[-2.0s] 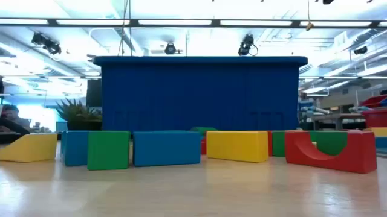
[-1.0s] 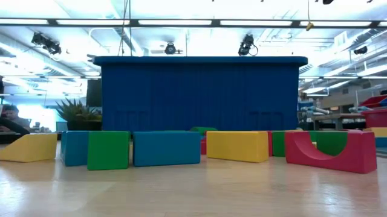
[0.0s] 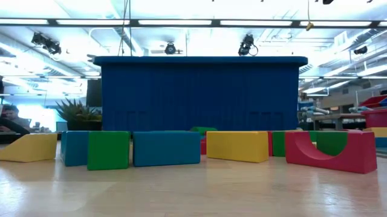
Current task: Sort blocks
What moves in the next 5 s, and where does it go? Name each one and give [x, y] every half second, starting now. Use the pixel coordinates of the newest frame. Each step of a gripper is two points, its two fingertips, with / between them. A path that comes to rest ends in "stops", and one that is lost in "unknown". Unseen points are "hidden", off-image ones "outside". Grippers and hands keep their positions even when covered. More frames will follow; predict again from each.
gray slotted panel: [386, 151] [386, 151] [386, 151] [386, 151] [386, 151] [386, 151] [386, 151] [386, 151] [386, 151] [386, 151] [369, 157]
red arch block: [331, 151] [331, 151] [331, 151] [331, 151] [331, 151] [330, 151] [330, 151] [330, 151] [330, 151] [330, 151] [285, 150]
long yellow block: [238, 146] [238, 146] [238, 146] [238, 146] [238, 146] [238, 146] [238, 146] [238, 146] [238, 146] [238, 146] [222, 146]
long green block: [330, 144] [330, 144] [330, 144] [330, 144] [330, 144] [327, 144] [320, 144] hidden hidden hidden hidden
red block: hidden hidden hidden hidden hidden hidden hidden [325, 142] [325, 142] [325, 142] [275, 142]
yellow block: hidden hidden hidden hidden hidden hidden hidden hidden [266, 139] [266, 139] [256, 139]
flat yellow block: [320, 146] [320, 146] [320, 146] [320, 146] [320, 146] [320, 146] hidden [340, 146] [340, 146] [335, 146] [289, 146]
flat blue block: [381, 143] [381, 143] [381, 143] [381, 143] [381, 143] [381, 143] [381, 143] [370, 142] [370, 142] [370, 142] [341, 141]
yellow cube: [378, 136] [378, 136] [378, 136] [378, 136] [378, 136] [378, 136] [378, 136] [378, 136] [378, 136] [378, 136] [361, 136]
green plank block: [204, 134] [204, 134] [204, 134] [204, 134] [204, 134] [204, 134] [204, 134] [200, 133] [200, 133] [200, 133] [193, 133]
right gripper: outside outside outside outside outside [375, 115]/[378, 115] [343, 148]/[354, 148] [265, 143]/[272, 143] [333, 52]/[340, 52] outside [362, 155]/[371, 155]

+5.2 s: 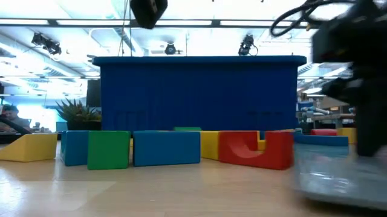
gray slotted panel: [357, 162] [318, 161] [284, 160] [284, 160] [284, 160] [284, 160] [281, 160] [274, 160] [272, 160] [272, 160] [289, 152]
gray slotted panel: hidden hidden [369, 166] [369, 166] [369, 166] [369, 166] [366, 166] [363, 167] [363, 167] [363, 167] [361, 163]
blue block: [79, 148] [44, 148] [13, 149] stops
green block: [109, 150] [82, 149] [59, 149] stops
long blue block: [166, 148] [135, 146] [108, 145] [108, 145] [108, 145] [108, 145] [107, 145] [106, 145] stops
red arch block: [256, 149] [190, 146] [133, 143] [133, 143] [133, 143] [133, 143] [133, 143] stops
long yellow block: [212, 145] [181, 144] [154, 142] stops
red block: [242, 142] [218, 141] [197, 140] [197, 140] [197, 140] [197, 140] [196, 140] stops
yellow block: [249, 139] [233, 139] [220, 139] stops
flat yellow block: [260, 145] [237, 145] [216, 144] [216, 144] [216, 144] [216, 144] [216, 144] stops
blue block: [266, 138] [254, 138] [244, 138] stops
flat blue block: [322, 140] [317, 140] [312, 140] [312, 140] [312, 140] [312, 140] [312, 140] [312, 140] [311, 140] [310, 140] [315, 139]
green plank block: [187, 133] [176, 133] [166, 133] [166, 133] [166, 133] [166, 133] [166, 133] [166, 133] [166, 133] [166, 133] hidden
left gripper: outside outside outside [209, 14]/[215, 10] [200, 55]/[212, 50] [178, 111]/[202, 99] [159, 151]/[190, 131] [144, 170]/[182, 147] [137, 174]/[182, 150] [150, 172]/[192, 149] [189, 155]/[213, 133]
right gripper: [362, 155]/[371, 155] [325, 103]/[334, 102] [298, 57]/[305, 57] [303, 90]/[309, 91] [300, 106]/[306, 108] [312, 119]/[317, 121] [321, 141]/[327, 143] [320, 147]/[327, 149] [318, 147]/[325, 149] stops

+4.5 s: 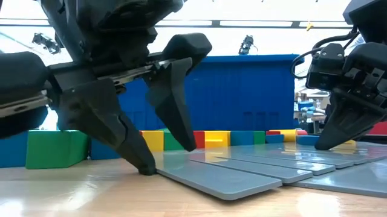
gray slotted panel: [272, 160] [289, 152] [305, 146] [313, 128] [316, 103] [320, 71] [322, 40] [301, 34] [233, 35] [233, 29] [233, 24]
gray slotted panel: [363, 167] [361, 163] [365, 161] [372, 158] [376, 156] stops
green block: [259, 137] [258, 138] hidden hidden [257, 138] [257, 138] [257, 138] [257, 138] [263, 138] [267, 138] [268, 138]
flat blue block: [310, 140] [315, 139] hidden hidden hidden hidden [323, 139] stops
left gripper: [150, 172]/[192, 149] [189, 155]/[213, 133] [226, 144]/[237, 122] [251, 126]/[260, 108] [268, 101]/[280, 87] outside outside outside outside outside outside
right gripper: [316, 147]/[323, 149] [315, 145]/[323, 148] [318, 143]/[325, 146] [323, 135]/[330, 137] [328, 122]/[335, 124] outside outside outside outside outside outside

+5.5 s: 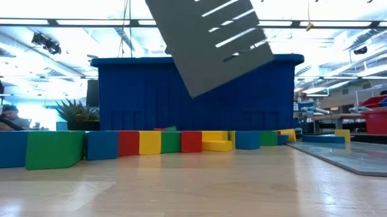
gray slotted panel: [203, 0] [203, 0] [209, 0] [211, 0] [214, 0] hidden hidden [163, 2] [130, 9] [115, 24] [101, 37]

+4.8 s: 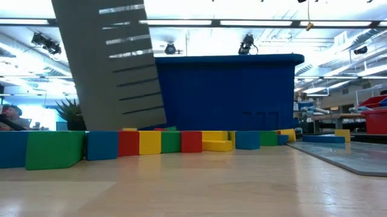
gray slotted panel: [106, 33] [95, 44] [90, 50] [81, 56] [45, 112] [36, 124] stops
gray slotted panel: [378, 156] [378, 156] [378, 156] [378, 156] [378, 156] [378, 156] [378, 156] [344, 160] [324, 162] [318, 162] [313, 163]
blue block: [247, 140] [247, 140] [247, 140] [247, 140] [247, 140] [247, 140] [247, 140] [247, 140] [246, 140] [242, 140] [239, 139]
green block: [268, 138] [268, 138] [268, 138] [268, 138] [268, 138] [268, 138] [268, 138] [265, 138] [262, 138] [260, 138] [257, 138]
small flat blue block: [280, 139] [280, 139] [280, 139] [280, 139] [280, 139] [280, 139] [280, 139] [275, 139] [271, 139] stops
yellow cube: [342, 136] [342, 136] [342, 136] [342, 136] [342, 136] [342, 136] [342, 136] [352, 136] [357, 137] stops
left gripper: outside outside outside outside outside outside outside [300, 71]/[333, 60] [279, 84]/[308, 73] [243, 104]/[267, 94] [208, 125]/[227, 115]
right gripper: outside outside outside outside outside [319, 34]/[327, 36] [374, 104]/[376, 105] [369, 151]/[377, 152] [366, 161]/[375, 162] [375, 150]/[380, 151] [383, 140]/[385, 140]

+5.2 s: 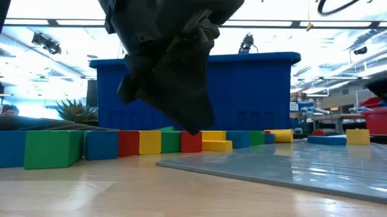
gray slotted panel: [36, 124] [36, 124] [36, 124] [36, 124] [36, 124] [36, 124] [36, 124] [36, 124] [36, 124] [36, 124] [12, 124]
gray slotted panel: [311, 163] [313, 163] [314, 163] [311, 163] [310, 163] [300, 168] [287, 175] [287, 175] [287, 175] [248, 176] [175, 172]
long blue block: [102, 145] [102, 145] [102, 145] [99, 145] [99, 145] [99, 145] [99, 145] [99, 145] [99, 145] [99, 145] [90, 144]
red arch block: [129, 143] [129, 143] [129, 143] [137, 131] [138, 131] [138, 131] [138, 131] [138, 131] [138, 131] [135, 131] [114, 131]
long yellow block: [151, 142] [151, 142] [151, 142] [175, 140] [170, 143] [170, 143] [170, 143] [170, 143] hidden [167, 143] [138, 142]
long green block: [171, 142] [171, 142] [171, 142] [190, 142] [190, 142] hidden hidden hidden hidden [185, 142] [158, 141]
red block: [191, 141] [191, 141] [191, 141] [212, 141] [212, 141] [208, 141] [204, 141] [204, 141] hidden [204, 141] [178, 140]
yellow block: [214, 139] hidden hidden [214, 139] [214, 139] [213, 139] [212, 139] [212, 139] [212, 139] [212, 139] [204, 139]
flat yellow block: [217, 145] [217, 145] [217, 145] [221, 145] [221, 145] [220, 145] [218, 145] [218, 145] [218, 145] [218, 145] [200, 145]
blue block: [238, 139] [238, 139] [238, 139] [238, 139] [238, 139] [237, 139] [235, 139] [235, 139] [235, 139] [235, 139] [230, 139]
yellow cylinder: [280, 136] [280, 136] [280, 136] [280, 136] [280, 136] [283, 136] [287, 136] [287, 136] [287, 136] [288, 137] [278, 137]
flat blue block: [327, 140] [327, 140] [327, 140] [327, 140] [327, 140] [330, 141] [334, 142] [334, 142] [334, 142] [338, 143] [323, 143]
yellow cube: [358, 137] [358, 137] [358, 137] [358, 137] [358, 137] [364, 137] [371, 137] [371, 137] [371, 137] [382, 139] [375, 140]
left gripper: [193, 133]/[210, 124] [201, 145]/[220, 138] [209, 156]/[229, 153] [277, 148]/[306, 134] [298, 8]/[323, 0] outside outside [154, 107]/[172, 93] [215, 205]/[226, 193] [97, 196]/[112, 188] [82, 134]/[94, 130]
right gripper: [386, 136]/[386, 136] [386, 147]/[386, 148] [386, 158]/[386, 160] [386, 160]/[386, 162] [370, 66]/[379, 69] [372, 95]/[377, 97] [386, 93]/[386, 95] [337, 72]/[343, 74] [359, 131]/[365, 133] [377, 154]/[386, 155] [340, 149]/[347, 151]

